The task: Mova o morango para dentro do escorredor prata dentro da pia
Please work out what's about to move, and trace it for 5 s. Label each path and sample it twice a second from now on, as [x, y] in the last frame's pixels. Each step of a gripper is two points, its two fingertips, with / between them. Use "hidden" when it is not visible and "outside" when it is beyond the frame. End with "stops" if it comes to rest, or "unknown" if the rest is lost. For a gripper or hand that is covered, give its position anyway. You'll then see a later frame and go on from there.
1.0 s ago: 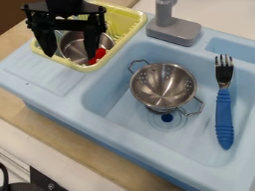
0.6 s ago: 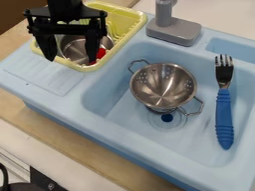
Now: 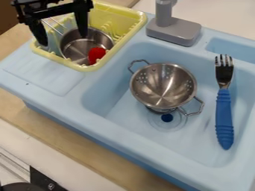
red strawberry: [97, 57] [97, 57] [97, 57] [97, 57] [96, 57] [95, 58] [93, 59] [93, 59] [91, 53] [84, 34] [80, 16]
black robot gripper: [45, 45]/[84, 37] [61, 43]/[95, 32] [78, 40]/[109, 28] [77, 52]/[107, 38] [78, 65]/[108, 51] [78, 64]/[107, 51] [78, 65]/[105, 55] [78, 66]/[104, 55] [77, 64]/[105, 51] [69, 45]/[98, 32] [65, 26]/[96, 14]

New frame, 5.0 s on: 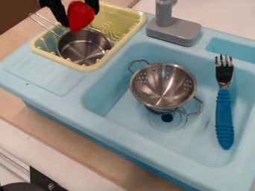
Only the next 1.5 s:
red strawberry: [80, 16] [106, 24] [134, 46] [159, 73]
black robot gripper: [65, 26]/[96, 14] [89, 35]/[123, 23] [116, 56]/[153, 49] [141, 81]/[178, 77]

